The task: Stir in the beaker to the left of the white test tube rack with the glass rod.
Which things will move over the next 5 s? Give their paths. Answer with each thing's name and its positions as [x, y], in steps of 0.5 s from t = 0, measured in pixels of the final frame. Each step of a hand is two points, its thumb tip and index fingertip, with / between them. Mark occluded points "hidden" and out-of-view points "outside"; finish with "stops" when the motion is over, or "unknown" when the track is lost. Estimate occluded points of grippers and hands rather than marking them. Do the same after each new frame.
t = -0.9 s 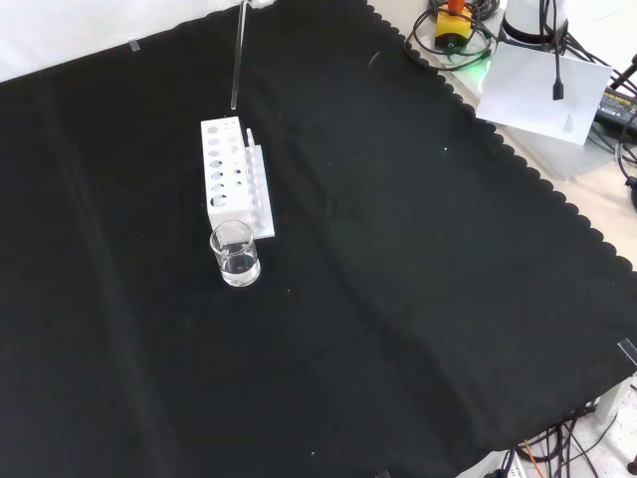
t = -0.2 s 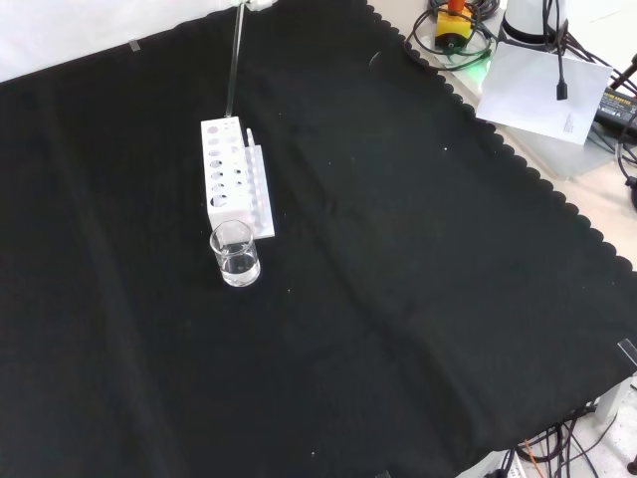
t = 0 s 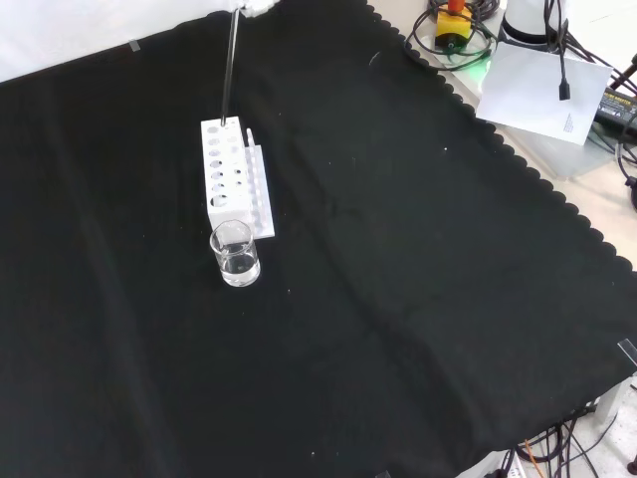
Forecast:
glass rod: [232, 45] [228, 92] [229, 123] [230, 155] [235, 183] [237, 198] [230, 200] [223, 202] [228, 207] [235, 213] [227, 204]
five-fingered robot hand: [245, 9]/[230, 4] [239, 45]/[225, 43] [239, 77]/[225, 77] [238, 113]/[224, 115] [240, 146]/[227, 149] [242, 164]/[229, 168] [235, 165]/[222, 169] [227, 166]/[214, 171] [233, 173]/[220, 178] [242, 182]/[228, 187] [233, 169]/[220, 174]

